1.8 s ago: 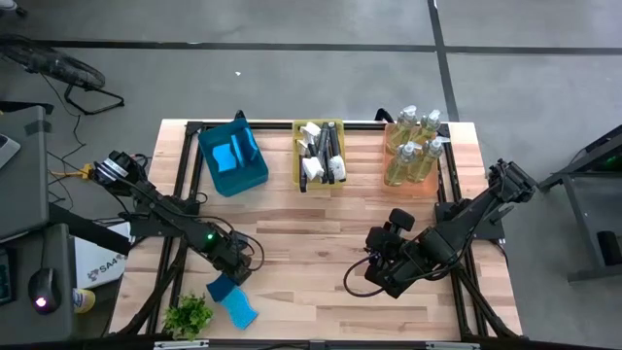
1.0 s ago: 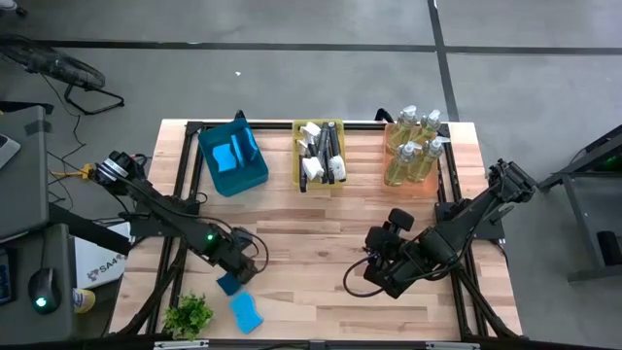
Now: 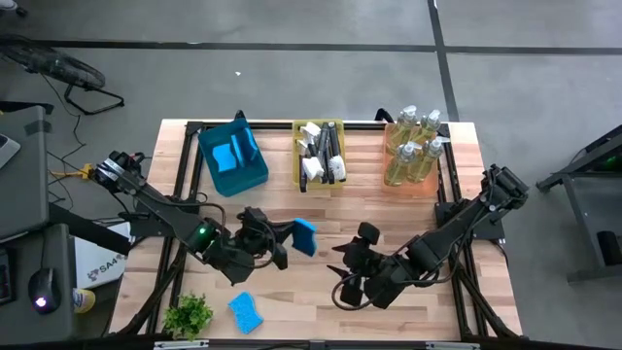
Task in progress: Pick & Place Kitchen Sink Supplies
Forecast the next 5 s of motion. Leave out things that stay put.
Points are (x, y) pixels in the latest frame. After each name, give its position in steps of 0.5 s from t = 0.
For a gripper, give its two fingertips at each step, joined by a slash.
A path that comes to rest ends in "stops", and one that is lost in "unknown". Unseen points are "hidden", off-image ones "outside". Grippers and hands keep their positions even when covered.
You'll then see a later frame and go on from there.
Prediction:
blue sponge with dark scouring side: (304, 236) (307, 228) (308, 227) (308, 226) (308, 227) (314, 228) (318, 234) (307, 221) (293, 206) (286, 197) (285, 190)
robot's left gripper: (295, 224)/(296, 224) (298, 215)/(298, 215) (298, 214)/(298, 214) (298, 214)/(298, 214) (297, 214)/(299, 216) (294, 210)/(300, 218) (301, 227)/(305, 238) (294, 221)/(299, 232) (251, 195)/(257, 205) (247, 182)/(252, 191) (234, 181)/(237, 191)
robot's right gripper: (329, 265)/(334, 249) (321, 251)/(328, 236) (315, 247)/(321, 234) (314, 241)/(316, 237) (315, 241)/(315, 241) (321, 241)/(321, 241) (330, 248)/(330, 248) (331, 245)/(331, 245) (302, 220)/(302, 220) (291, 212)/(291, 212) (300, 209)/(300, 209)

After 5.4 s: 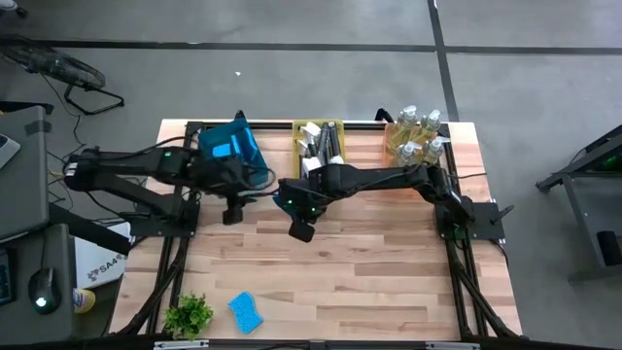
blue sponge with dark scouring side: (285, 199) (289, 214) (288, 215) (287, 216) (286, 215) (283, 210) (262, 196) (231, 180) (218, 168) (218, 159) (220, 156)
robot's left gripper: (254, 189)/(255, 199) (280, 199)/(278, 209) (289, 203)/(287, 212) (286, 207)/(283, 216) (284, 212)/(283, 213) (280, 209)/(280, 209) (270, 190)/(270, 190) (241, 170)/(241, 170) (223, 149)/(223, 149) (213, 153)/(213, 153) (220, 156)/(220, 156)
robot's right gripper: (302, 217)/(302, 217) (308, 228)/(308, 228) (307, 228)/(307, 228) (304, 229)/(304, 229) (302, 229)/(302, 229) (302, 227)/(304, 220) (331, 205)/(339, 191) (334, 206)/(343, 192) stops

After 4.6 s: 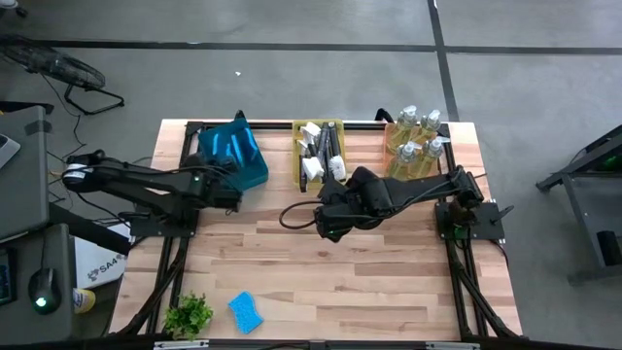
robot's left gripper: (215, 154)/(215, 154) (221, 155)/(221, 155) (228, 155)/(228, 155) (230, 158)/(231, 158) (230, 158)/(240, 156) (227, 160)/(239, 156) (224, 151)/(236, 149) (246, 170)/(255, 176) (250, 234)/(250, 245) (242, 268)/(240, 279) (245, 286)/(242, 298)
robot's right gripper: (334, 205)/(343, 191) (334, 209)/(344, 195) (334, 209)/(344, 195) (334, 209)/(344, 195) (335, 211)/(344, 197) (335, 212)/(344, 198) (335, 215)/(344, 201) (334, 216)/(342, 202) (332, 218)/(339, 203) (328, 220)/(335, 205) (326, 223)/(333, 208)

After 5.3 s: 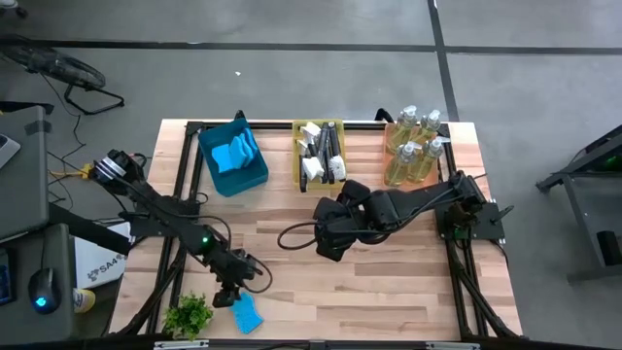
blue sponge: (245, 312) (245, 312) (245, 312) (245, 312) (245, 312) (245, 312) (245, 310) (251, 305) (264, 287) (265, 246) (246, 196)
robot's left gripper: (243, 288)/(241, 301) (244, 287)/(244, 299) (243, 287)/(246, 299) (243, 288)/(246, 299) (243, 291)/(246, 302) (244, 289)/(247, 300) (244, 289)/(245, 292) (247, 292)/(247, 292) (261, 275)/(261, 275) (261, 235)/(261, 235) (235, 189)/(235, 189)
robot's right gripper: (326, 224)/(333, 209) (325, 225)/(332, 209) (324, 227)/(331, 211) (325, 228)/(332, 212) (325, 232)/(332, 216) (326, 236)/(333, 220) stops

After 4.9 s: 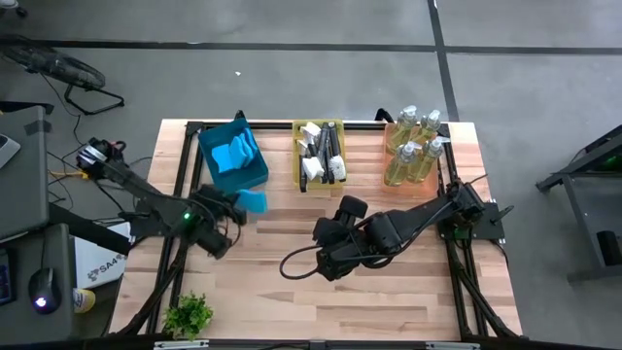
blue sponge: (249, 201) (234, 173) (226, 164) (224, 159) stops
robot's left gripper: (239, 195)/(239, 195) (220, 170)/(220, 170) (207, 162)/(207, 162) (211, 159)/(211, 159) (212, 162)/(212, 162) (211, 163)/(211, 162) (212, 166)/(215, 160) (214, 170)/(221, 161) (218, 148)/(228, 142) (245, 134)/(251, 137) (251, 155)/(254, 162)
robot's right gripper: (323, 239)/(329, 223) (324, 232)/(330, 216) (322, 223)/(329, 208) (321, 218)/(329, 203) (320, 216)/(329, 202) (320, 215)/(329, 201) (322, 217)/(330, 203) (328, 216)/(337, 202) (335, 208)/(344, 193) (370, 201)/(378, 185) (386, 210)/(393, 199)

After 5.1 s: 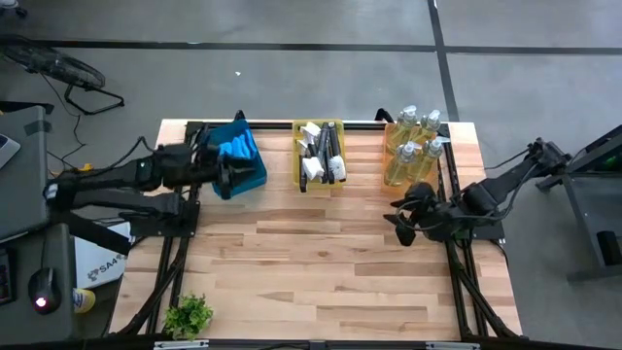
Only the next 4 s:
robot's left gripper: (253, 160)/(256, 168) (252, 178)/(254, 186) (248, 185)/(247, 190) (250, 191)/(248, 198) stops
robot's right gripper: (384, 214)/(391, 203) (381, 218)/(384, 209) (387, 202)/(388, 195) (388, 192)/(389, 187) (383, 191)/(385, 187) (378, 206)/(380, 196) stops

